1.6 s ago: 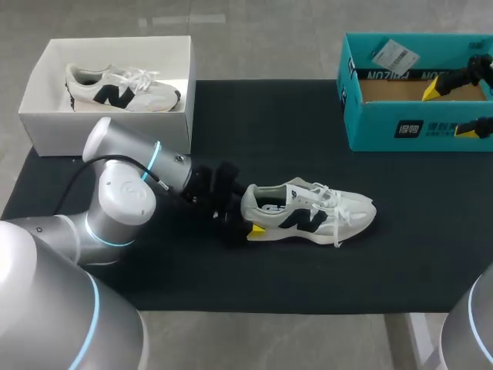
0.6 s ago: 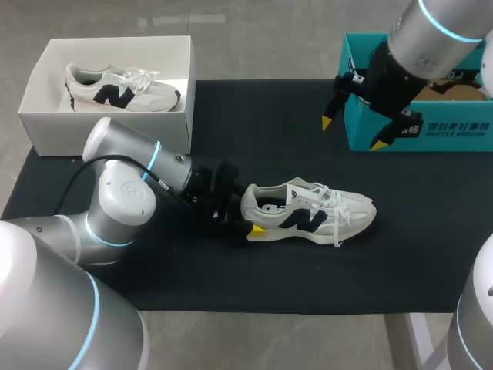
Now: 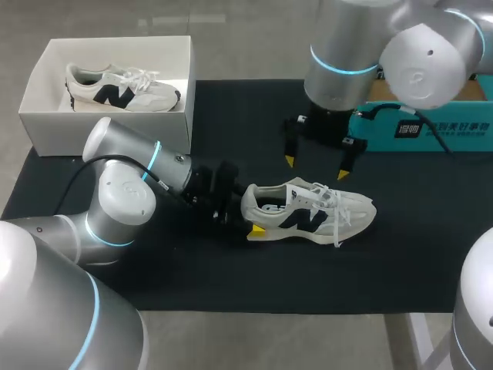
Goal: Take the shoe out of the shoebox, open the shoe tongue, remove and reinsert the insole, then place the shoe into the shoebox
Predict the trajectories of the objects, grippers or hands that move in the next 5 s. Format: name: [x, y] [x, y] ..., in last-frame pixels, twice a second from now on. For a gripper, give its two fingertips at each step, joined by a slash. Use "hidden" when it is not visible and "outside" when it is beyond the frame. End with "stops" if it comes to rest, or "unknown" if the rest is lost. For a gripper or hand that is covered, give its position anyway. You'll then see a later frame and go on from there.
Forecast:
right gripper: [292, 167]/[338, 180] [287, 177]/[333, 186] [282, 187]/[328, 192] [282, 193]/[323, 196] [287, 194]/[317, 195] [292, 195]/[311, 194] [313, 193]/[321, 193] [340, 193]/[346, 193] [352, 204]/[361, 205] [341, 199]/[370, 200] [316, 174]/[363, 169]

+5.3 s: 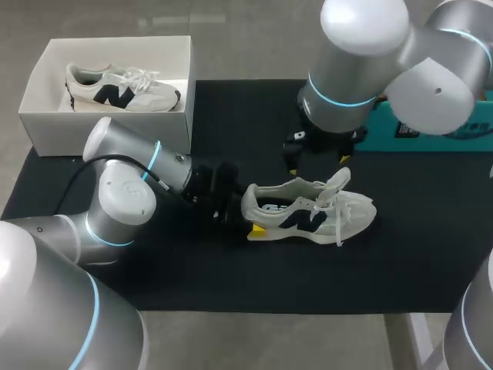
right gripper: [294, 175]/[340, 163] [291, 186]/[325, 162] [300, 190]/[310, 163] [301, 193]/[309, 168] [302, 196]/[308, 172] [301, 200]/[306, 178] [299, 205]/[304, 183] [301, 202]/[305, 187] [294, 210]/[300, 194] [293, 211]/[298, 197] [293, 209]/[296, 203]

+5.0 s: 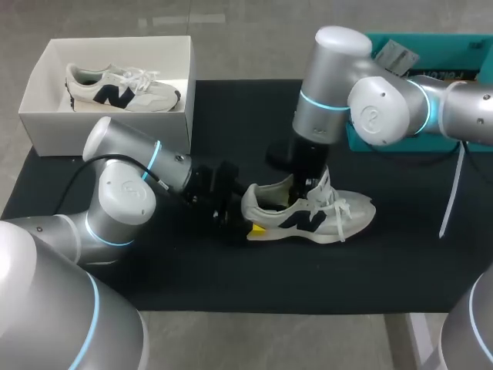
black insole: [307, 212] [305, 206] [304, 200] [299, 185] [289, 158] [293, 125] [294, 119] [294, 98] [293, 78] [293, 80] [288, 101]
right gripper: [293, 209]/[296, 203] [292, 198]/[294, 192] [290, 187]/[292, 182] [287, 168]/[289, 163] [281, 137]/[283, 132] [284, 105]/[286, 100] [285, 99]/[287, 95] [287, 76]/[289, 71] [292, 53]/[294, 49] [297, 56]/[299, 52] [297, 75]/[299, 71]

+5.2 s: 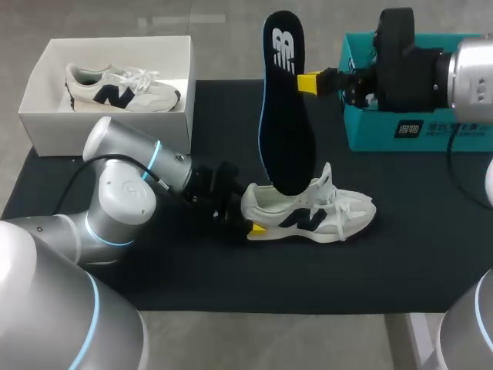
black insole: [287, 109] [291, 123] [295, 136] [292, 141] [291, 136] [303, 131] [312, 130] [316, 129] [319, 128] stops
left gripper: [266, 230]/[263, 201] [266, 230]/[263, 201] [266, 230]/[263, 201] [266, 230]/[263, 201] [266, 230]/[263, 201] [266, 230]/[263, 201] [266, 230]/[263, 201] [262, 229]/[260, 199] [258, 227]/[257, 197] [257, 227]/[257, 197] [248, 225]/[247, 193]
right gripper: [297, 82]/[300, 79] [304, 96]/[306, 93] [310, 110]/[313, 107] [308, 116]/[311, 113] [307, 111]/[310, 108] [318, 105]/[321, 102] [328, 105]/[331, 102] [332, 104]/[335, 101] [334, 103]/[337, 100] stops

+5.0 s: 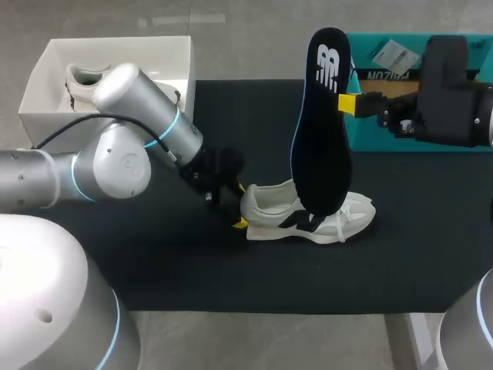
white sneaker: [307, 211] [307, 211] [307, 211] [307, 211] [307, 211] [307, 211] [307, 210] [307, 209] [301, 201] [283, 182] [279, 173]
left gripper: [248, 225]/[247, 193] [251, 220]/[253, 188] [255, 215]/[259, 182] [257, 212]/[263, 178] [261, 210]/[266, 177] [270, 205]/[273, 176] [283, 200]/[285, 178] [295, 195]/[297, 179] [297, 184]/[299, 172] [282, 163]/[287, 153] [283, 152]/[292, 145]

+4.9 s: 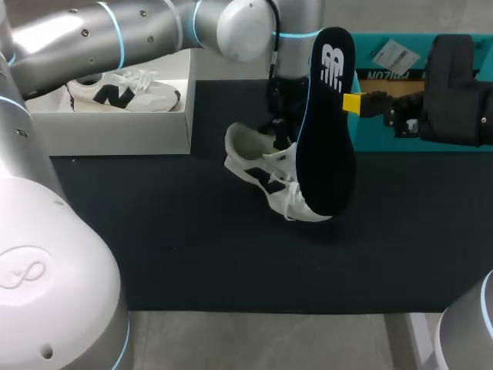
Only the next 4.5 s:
left gripper: [283, 153]/[291, 145] [283, 150]/[294, 146] [281, 152]/[290, 158] [279, 151]/[284, 161] [281, 154]/[288, 166] [280, 154]/[288, 167] [275, 154]/[290, 172] [271, 147]/[294, 163] [268, 135]/[300, 145] [265, 124]/[306, 127]

